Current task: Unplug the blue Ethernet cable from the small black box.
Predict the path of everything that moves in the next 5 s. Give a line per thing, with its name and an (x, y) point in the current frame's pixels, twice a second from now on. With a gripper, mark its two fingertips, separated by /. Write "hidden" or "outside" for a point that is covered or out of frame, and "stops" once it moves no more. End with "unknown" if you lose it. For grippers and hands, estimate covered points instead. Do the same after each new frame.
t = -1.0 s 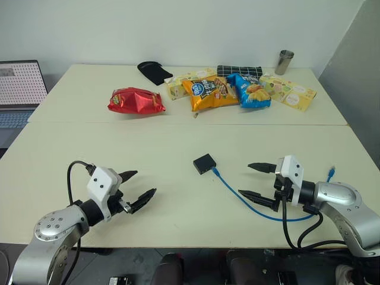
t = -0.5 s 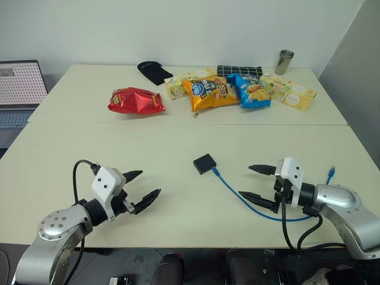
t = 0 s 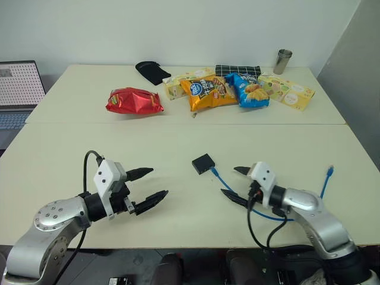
small black box: (204, 164) (204, 164) (205, 162) (196, 163) (176, 168) (174, 170) (178, 172) (184, 179) (182, 184) (181, 185) (181, 187)
blue Ethernet cable: (275, 219) (275, 219) (278, 216) (276, 204) (267, 186) (266, 186) (268, 191) (273, 195) (272, 196) stops
left gripper: (154, 169)/(169, 191) (162, 179)/(169, 206) (158, 175)/(168, 198) (164, 168)/(174, 184) (176, 161)/(181, 169) (173, 165)/(175, 169) (177, 169)/(178, 173) (183, 175)/(184, 180) (182, 179)/(183, 185) (181, 181)/(182, 187) (180, 183)/(181, 189)
right gripper: (233, 168)/(220, 189) (216, 167)/(206, 177) (220, 163)/(215, 167) (211, 158)/(208, 163) (190, 155)/(190, 162) (188, 156)/(190, 164) (200, 159)/(202, 178) (202, 160)/(198, 179) (197, 169)/(192, 184) (197, 175)/(194, 184) (199, 175)/(197, 183)

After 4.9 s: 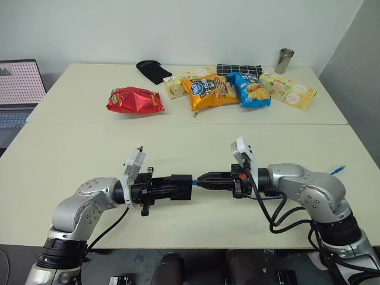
small black box: (181, 187) (181, 186) (184, 183) (184, 183) (184, 186) (184, 190) (178, 194) (171, 185) (157, 162) (128, 148) (118, 149)
blue Ethernet cable: (273, 198) (273, 199) (273, 193) (273, 193) (273, 194) (274, 195) (278, 194) (291, 196) (295, 197) stops
left gripper: (180, 183)/(181, 189) (180, 182)/(181, 188) (183, 179)/(184, 185) (183, 179)/(184, 185) (183, 182)/(184, 188) (183, 186)/(184, 191) (177, 190)/(178, 195) (170, 181)/(171, 186) (156, 158)/(159, 163) (125, 145)/(131, 148) (111, 149)/(130, 151)
right gripper: (197, 179)/(196, 184) (203, 166)/(198, 180) (198, 173)/(192, 189) (197, 173)/(192, 187) (197, 178)/(193, 188) (197, 183)/(194, 190) (204, 183)/(203, 187) (234, 151)/(231, 154) (238, 137)/(228, 152) (208, 142)/(199, 165) (200, 147)/(192, 171)

